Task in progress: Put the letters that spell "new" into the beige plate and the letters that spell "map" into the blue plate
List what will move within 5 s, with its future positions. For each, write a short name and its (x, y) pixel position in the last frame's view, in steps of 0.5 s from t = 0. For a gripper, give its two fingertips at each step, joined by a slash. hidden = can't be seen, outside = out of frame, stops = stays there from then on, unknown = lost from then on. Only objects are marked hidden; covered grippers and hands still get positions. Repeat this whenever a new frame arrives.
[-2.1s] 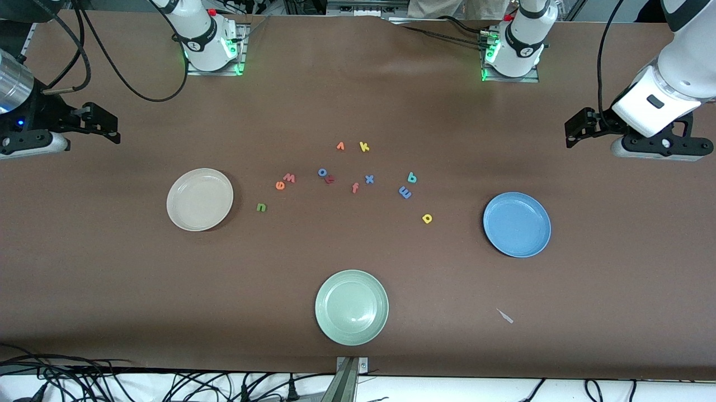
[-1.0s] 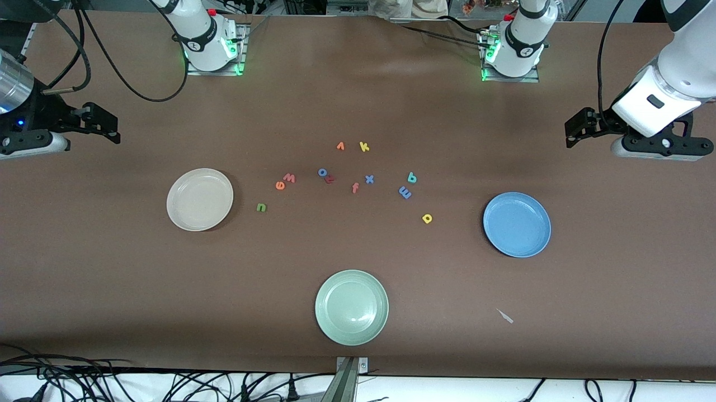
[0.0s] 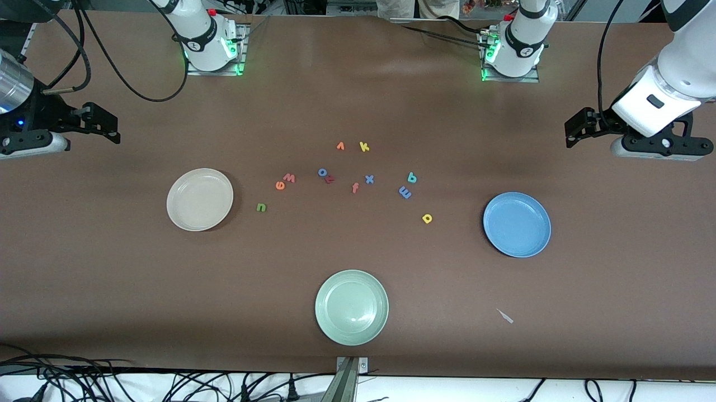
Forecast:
robot's left gripper: (569, 144)/(614, 146) (569, 144)/(614, 146) (569, 144)/(614, 146) (569, 144)/(614, 146) (569, 144)/(614, 146) (569, 144)/(614, 146) (567, 141)/(612, 145) (557, 145)/(601, 149) (555, 143)/(598, 148) (505, 157)/(544, 160) (433, 187)/(466, 181)
robot's right gripper: (72, 147)/(117, 140) (72, 147)/(117, 140) (72, 147)/(117, 140) (72, 147)/(117, 140) (72, 147)/(117, 140) (72, 147)/(117, 140) (72, 147)/(117, 140) (72, 147)/(117, 140) (74, 148)/(119, 142) (75, 149)/(120, 143) (105, 168)/(146, 159)

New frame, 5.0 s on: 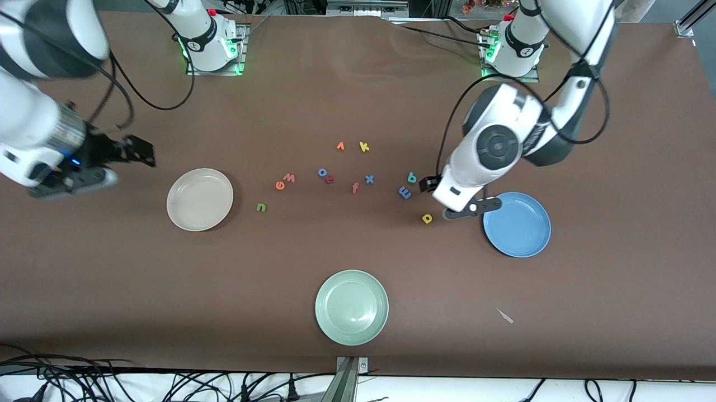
blue letter m: (404, 192) hidden hidden hidden hidden hidden hidden hidden hidden hidden (510, 226)
robot's left gripper: (430, 188)/(462, 181) (395, 192)/(420, 181) (393, 196)/(414, 186) (395, 196)/(415, 189) (400, 195)/(407, 192) (421, 199)/(430, 196) (477, 215)/(486, 215) (512, 224)/(521, 224) (497, 224)/(522, 226) (462, 220)/(493, 216) (417, 220)/(443, 208)
robot's right gripper: (111, 172)/(151, 163) (214, 211)/(248, 205) (231, 220)/(263, 217) (242, 223)/(272, 221) (248, 219)/(276, 217) (247, 210)/(272, 209) (257, 208)/(270, 207) (259, 209)/(267, 208) (208, 208)/(217, 206) (178, 199)/(188, 196) (197, 194)/(216, 189)

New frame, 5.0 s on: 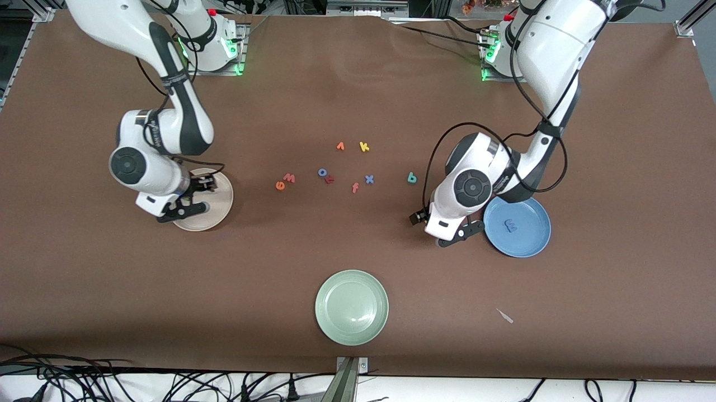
orange letter e: (280, 185) (280, 185) (280, 185) (280, 185) (279, 186) (243, 192) (212, 200) (209, 204) hidden (209, 204) (209, 204)
robot's left gripper: (418, 219)/(445, 207) (419, 226)/(439, 216) (418, 222)/(434, 214) (422, 219)/(429, 215) (454, 221)/(462, 217) (507, 220)/(516, 218) (522, 206)/(530, 205) (517, 205)/(528, 204) (494, 201)/(525, 198) (442, 183)/(471, 173) (407, 180)/(433, 169)
robot's right gripper: (193, 194)/(212, 189) (242, 184)/(262, 183) (265, 183)/(284, 185) (271, 184)/(287, 186) (276, 185)/(284, 185) (241, 190)/(250, 189) (200, 197)/(210, 196) (194, 199)/(214, 195) (229, 190)/(252, 189) (265, 180)/(287, 182) (278, 180)/(300, 182)

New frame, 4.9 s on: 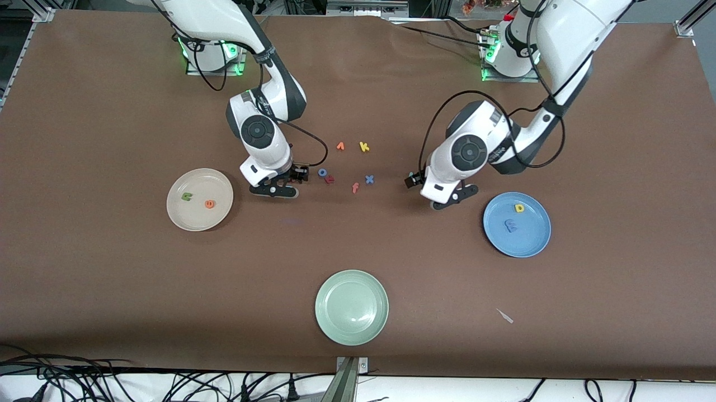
robot's left gripper: (412, 181)/(439, 170) (401, 179)/(424, 171) (400, 181)/(419, 174) (405, 181)/(413, 178) (416, 184)/(425, 181) (452, 196)/(461, 195) (497, 216)/(507, 216) (493, 222)/(503, 222) (486, 224)/(515, 223) (488, 205)/(525, 205) (529, 197)/(570, 204)
robot's right gripper: (278, 179)/(300, 181) (278, 180)/(297, 182) (284, 180)/(296, 181) (261, 185)/(273, 185) (202, 194)/(215, 192) (187, 178)/(206, 174) (184, 183)/(212, 178) (181, 192)/(214, 185) (168, 190)/(206, 181) (151, 166)/(193, 155) (101, 126)/(145, 118)

